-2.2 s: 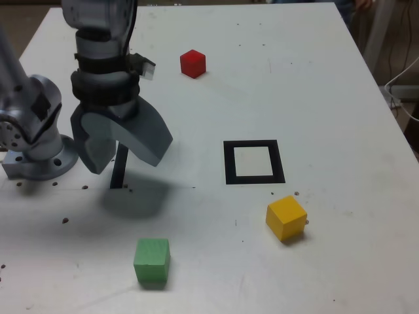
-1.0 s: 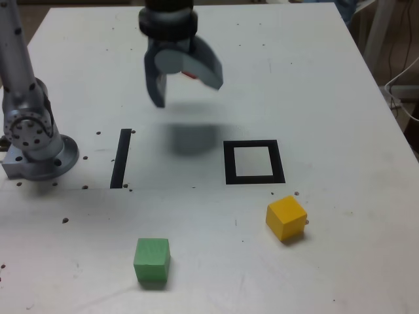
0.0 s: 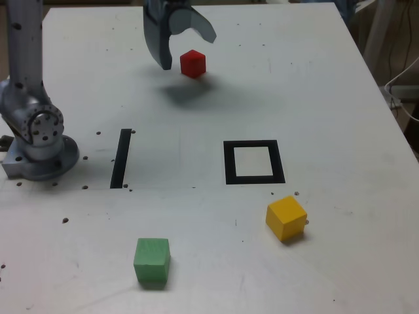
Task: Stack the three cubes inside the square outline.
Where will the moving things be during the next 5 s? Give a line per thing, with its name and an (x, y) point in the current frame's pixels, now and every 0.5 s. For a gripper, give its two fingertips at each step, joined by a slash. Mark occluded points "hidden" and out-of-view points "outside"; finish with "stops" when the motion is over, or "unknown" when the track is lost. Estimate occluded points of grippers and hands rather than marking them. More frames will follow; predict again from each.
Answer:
red cube: (193, 64) (193, 64) (193, 64) (195, 64) (200, 63) (205, 62) (219, 89) (232, 115) (241, 135) (247, 150) (248, 148)
gripper: (207, 58)/(165, 64) (212, 63)/(179, 73) (205, 68)/(181, 76) (203, 68)/(188, 73) (197, 65)/(190, 67) (201, 64)/(198, 65) (210, 67)/(206, 68) (233, 110)/(227, 110) (233, 142)/(227, 142) (243, 152)/(236, 152) (256, 151)/(238, 152)

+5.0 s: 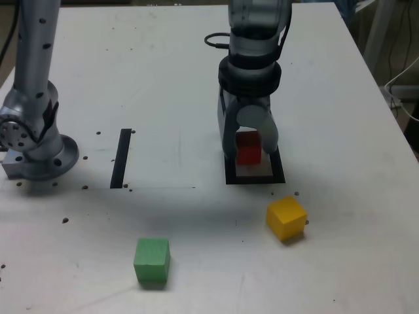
yellow cube: (286, 218) (286, 218) (286, 218) (286, 218) (286, 218) (286, 218) (286, 218) (287, 218) (282, 199) (265, 151) (250, 123)
gripper: (256, 151)/(238, 152) (285, 147)/(233, 147) (281, 137)/(223, 138) (287, 146)/(226, 155) (310, 193)/(248, 203) (312, 208)/(256, 220) (302, 226)/(263, 233) (286, 224)/(266, 228) (283, 219)/(273, 221) (261, 151)/(250, 152) (243, 122)/(234, 123)

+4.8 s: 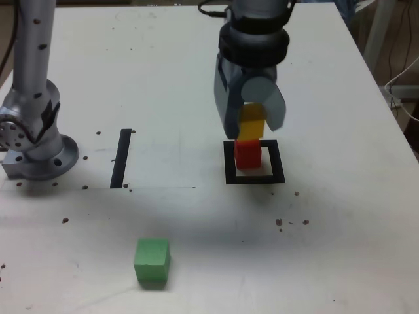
yellow cube: (250, 122) (250, 125) (250, 129) (250, 134) stops
green cube: (152, 260) (152, 260) (152, 260) (152, 260) (152, 260) (152, 260) (152, 260) (152, 260) (152, 260) (152, 255) (151, 240)
gripper: (247, 129)/(237, 130) (245, 126)/(236, 127) (248, 139)/(239, 139) (269, 142)/(239, 144) (290, 131)/(234, 136) (270, 123)/(211, 130) (227, 154)/(161, 157) (185, 219)/(114, 207) (169, 270)/(106, 254) (175, 273)/(120, 260) (176, 274)/(138, 266)

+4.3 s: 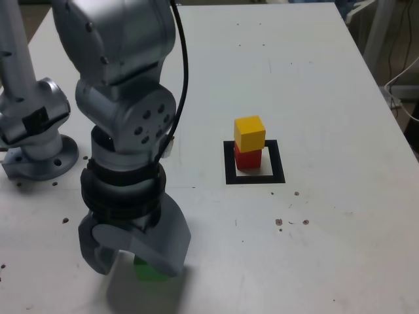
green cube: (152, 260) (151, 246) (151, 231) (150, 217) (193, 163) (236, 109) (252, 100) (253, 106) (251, 112) (253, 116) (252, 120)
gripper: (176, 275)/(117, 261) (174, 272)/(129, 262) (158, 265)/(144, 263) (152, 225)/(142, 224) (183, 118)/(174, 118) (230, 105)/(222, 105) (249, 106)/(241, 105) (247, 114)/(240, 114) (258, 119)/(239, 118) (282, 125)/(238, 123) (289, 120)/(229, 116)

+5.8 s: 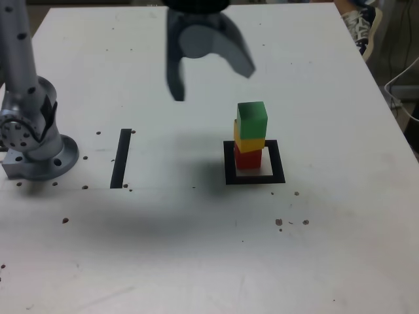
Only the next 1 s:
gripper: (245, 95)/(182, 93) (199, 132)/(139, 130) (176, 155)/(118, 151)

